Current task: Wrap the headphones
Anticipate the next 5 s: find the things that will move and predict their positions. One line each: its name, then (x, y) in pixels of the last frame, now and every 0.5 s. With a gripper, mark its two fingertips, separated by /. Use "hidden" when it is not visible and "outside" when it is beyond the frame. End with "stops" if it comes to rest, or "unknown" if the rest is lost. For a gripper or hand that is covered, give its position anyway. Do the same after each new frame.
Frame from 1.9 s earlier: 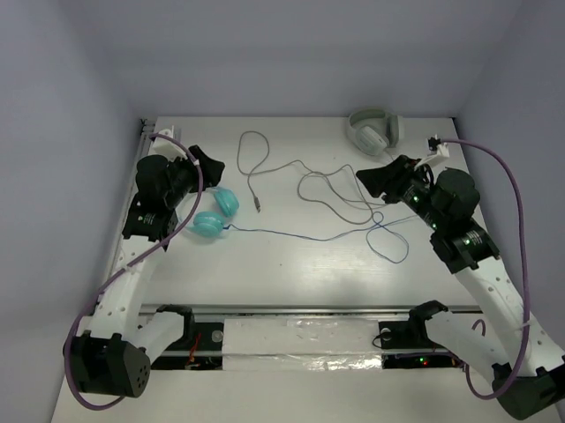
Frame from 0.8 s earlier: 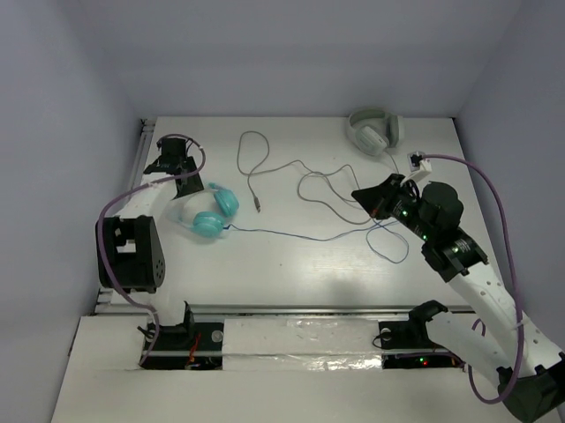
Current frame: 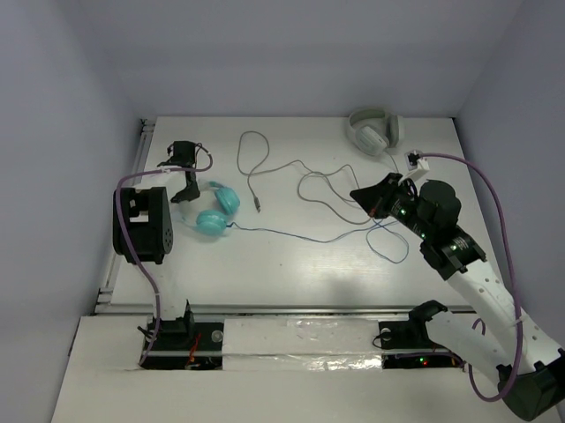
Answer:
teal cat-ear headphones with blue cable: (210, 210) (215, 203) (222, 197) (225, 189) (236, 170) (246, 148) (244, 121) (233, 96) (225, 124) (237, 148) (258, 187)
robot's left gripper: (180, 202)/(189, 200) (180, 213)/(196, 209) (191, 209)/(196, 208) (190, 195)/(194, 194) (198, 165)/(202, 164) (209, 145)/(213, 144) (205, 112)/(209, 111) (196, 83)/(200, 83) (192, 141)/(196, 138) (195, 159)/(200, 157) (230, 184)/(234, 184)
robot's right gripper: (350, 192)/(350, 192) (345, 192)/(345, 192) (338, 190)/(338, 190) (323, 196)/(323, 196) (300, 203)/(316, 199) (303, 205)/(314, 201) (308, 214)/(319, 210) (317, 218)/(317, 218) (300, 217)/(300, 217) (270, 259)/(270, 259) (281, 216)/(281, 216)

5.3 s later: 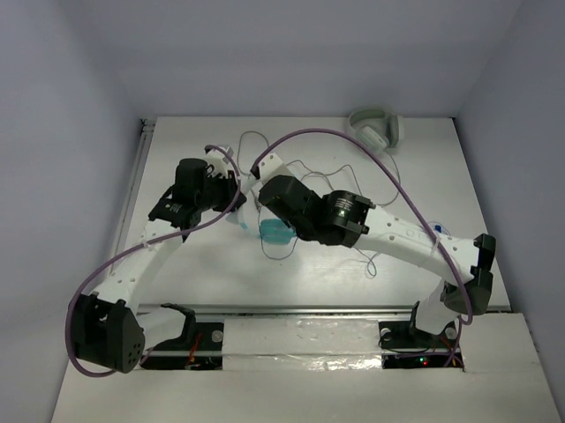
teal cat-ear headphones with blue cable: (270, 210) (280, 224) (282, 219) (281, 207) (278, 187) (275, 166) (270, 144) (250, 125) (239, 139) (261, 194) (283, 218)
robot's left gripper: (242, 197)/(245, 198) (253, 209)/(257, 210) (257, 203)/(260, 204) (257, 192)/(260, 193) (254, 171)/(256, 172) (244, 153)/(247, 154) (236, 136)/(240, 136) (216, 126)/(219, 124) (198, 153)/(201, 150) (221, 201)/(225, 200) (252, 216)/(257, 216)
robot's right gripper: (288, 198)/(288, 198) (308, 180)/(308, 180) (327, 181)/(327, 181) (320, 190)/(320, 190) (298, 195)/(309, 190) (300, 215)/(310, 211) (304, 235)/(312, 232) (303, 263)/(303, 263) (274, 279)/(274, 279) (287, 235)/(287, 235) (288, 208)/(288, 208)

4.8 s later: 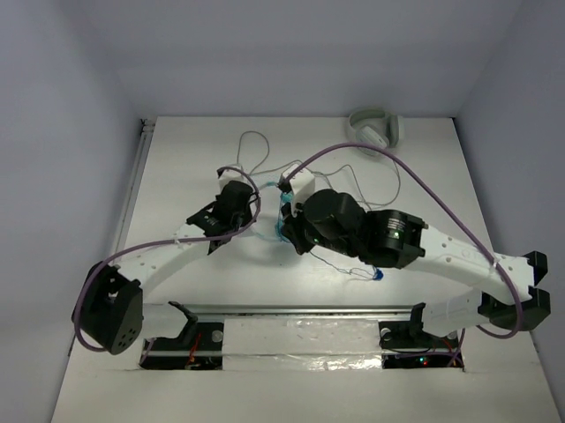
teal cat-ear headphones with blue cable: (279, 212) (290, 226) (292, 234) (289, 218) (288, 196) (286, 166) (286, 159) (284, 153) stops
robot's left gripper: (244, 212)/(248, 211) (253, 217)/(257, 218) (259, 220)/(263, 222) (255, 204)/(259, 205) (260, 180)/(263, 181) (252, 148)/(255, 149) (251, 144)/(254, 145) (249, 137)/(253, 138) stops
robot's right gripper: (281, 226)/(281, 226) (310, 187)/(310, 187) (322, 185)/(322, 185) (326, 189)/(326, 189) (303, 205)/(305, 205) (302, 232)/(305, 231) (299, 241)/(307, 238) (299, 243)/(311, 239) (303, 239)/(318, 235) (304, 238)/(321, 234) (303, 219)/(323, 214)

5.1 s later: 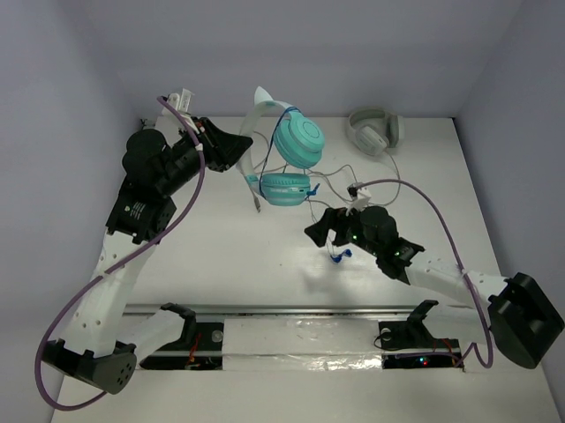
teal cat-ear headphones with blue cable: (285, 152) (285, 146) (289, 137) (290, 134) (286, 123) (262, 107) (240, 119) (237, 131) (246, 154) (278, 198) (292, 221)
robot's left gripper: (247, 137)/(250, 137) (245, 133)/(249, 133) (251, 126)/(254, 126) (253, 123)/(257, 123) (251, 114)/(255, 114) (216, 109)/(220, 107) (202, 134)/(206, 131) (205, 148)/(209, 145) (212, 169)/(215, 167) (246, 204)/(250, 204) (255, 221)/(260, 221)
robot's right gripper: (306, 228)/(326, 223) (310, 240)/(329, 240) (316, 245)/(320, 245) (311, 243)/(322, 244) (313, 243)/(313, 243) (304, 283)/(304, 283) (273, 301)/(273, 301) (261, 313)/(261, 313) (255, 292)/(255, 292) (280, 231)/(280, 231) (307, 183)/(307, 183)

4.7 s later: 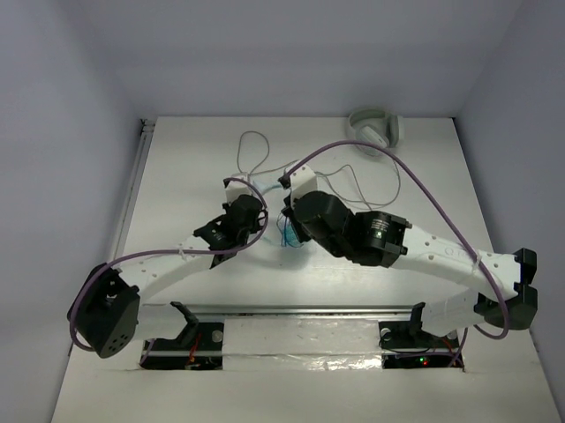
teal cat-ear headphones with blue cable: (285, 214) (296, 226) (303, 231) (305, 223) (305, 210) (306, 198) (300, 188) (290, 188) (284, 189) (282, 186) (280, 182)
robot's left gripper: (250, 214)/(254, 214) (258, 223)/(262, 223) (262, 221)/(266, 222) (266, 210)/(270, 211) (265, 197)/(269, 198) (269, 188)/(273, 188) (261, 188)/(265, 186) (254, 195)/(257, 193) (251, 194)/(254, 192) stops
robot's right gripper: (291, 211)/(291, 211) (311, 172)/(311, 172) (330, 169)/(330, 169) (332, 188)/(332, 188) (330, 201)/(330, 201) (312, 211)/(312, 211) (306, 218)/(306, 218) (287, 226)/(287, 226) (284, 232)/(284, 233) (284, 233)/(284, 235) (284, 230)/(284, 230)

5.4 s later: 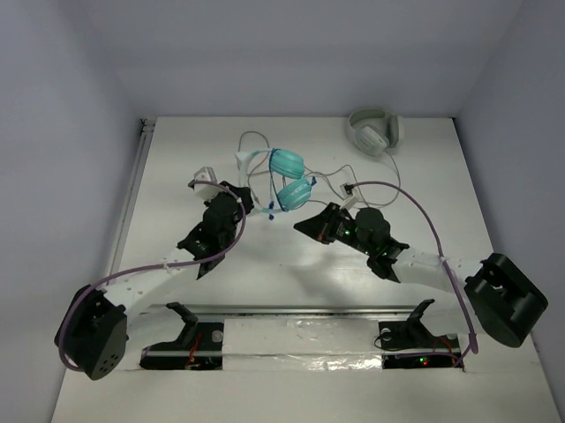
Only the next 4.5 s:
teal cat-ear headphones with blue cable: (279, 180) (290, 165) (303, 169) (312, 175) (314, 172) (316, 171) (316, 171) (318, 168) (316, 153) (316, 159)
robot's left gripper: (243, 189)/(247, 187) (252, 170)/(256, 169) (256, 160)/(261, 159) (270, 170)/(274, 170) (272, 166)/(276, 165) (273, 165)/(277, 164) (273, 164)/(278, 164) (272, 164)/(277, 163) (271, 150)/(276, 148) (274, 160)/(279, 158)
robot's right gripper: (294, 225)/(294, 225) (303, 220)/(308, 219) (307, 202)/(319, 198) (299, 190)/(309, 186) (308, 197)/(317, 193) (312, 199)/(320, 196) (311, 199)/(322, 196) (309, 198)/(311, 198) (308, 213)/(309, 213) (302, 223)/(304, 223)

